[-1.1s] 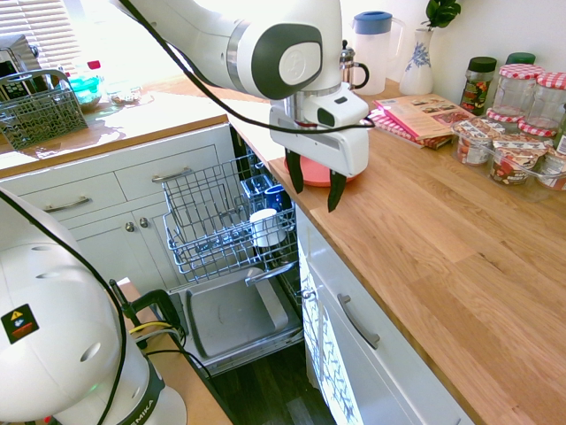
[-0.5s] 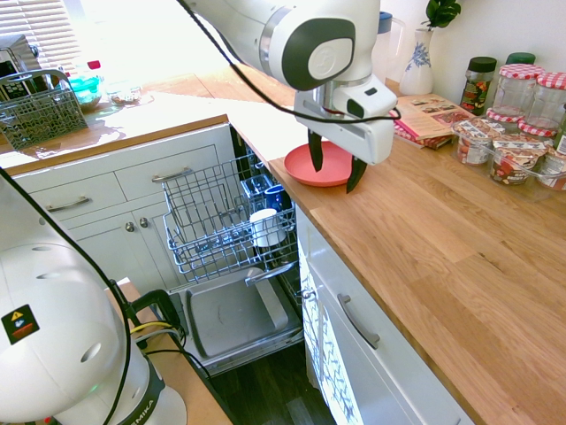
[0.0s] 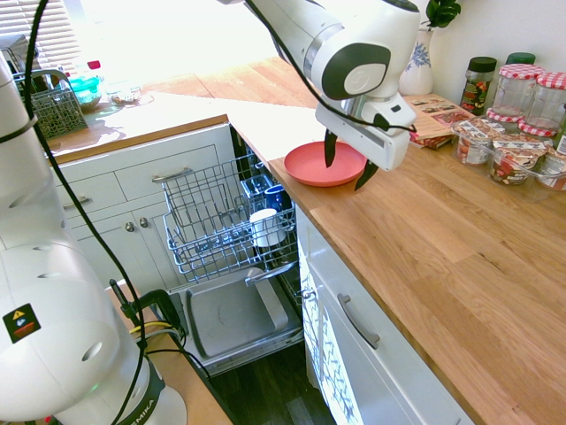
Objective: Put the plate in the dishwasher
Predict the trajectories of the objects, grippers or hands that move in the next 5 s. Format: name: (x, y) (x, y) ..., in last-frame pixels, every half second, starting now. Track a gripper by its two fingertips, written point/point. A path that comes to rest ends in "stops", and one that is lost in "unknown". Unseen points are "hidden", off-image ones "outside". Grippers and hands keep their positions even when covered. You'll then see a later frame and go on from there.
red plate: (325, 164) (325, 164) (322, 163) (316, 160) (310, 156) (265, 127) (210, 131) (200, 173) (198, 191) (192, 203) (187, 213)
robot gripper: (328, 167)/(356, 190) (330, 167)/(355, 188) (333, 170)/(349, 185) (336, 174)/(342, 181) (338, 161)/(341, 167) (289, 113)/(293, 115) (221, 105)/(226, 105) (202, 144)/(207, 144) (195, 162)/(199, 160) (181, 174)/(186, 171) (170, 184)/(174, 181)

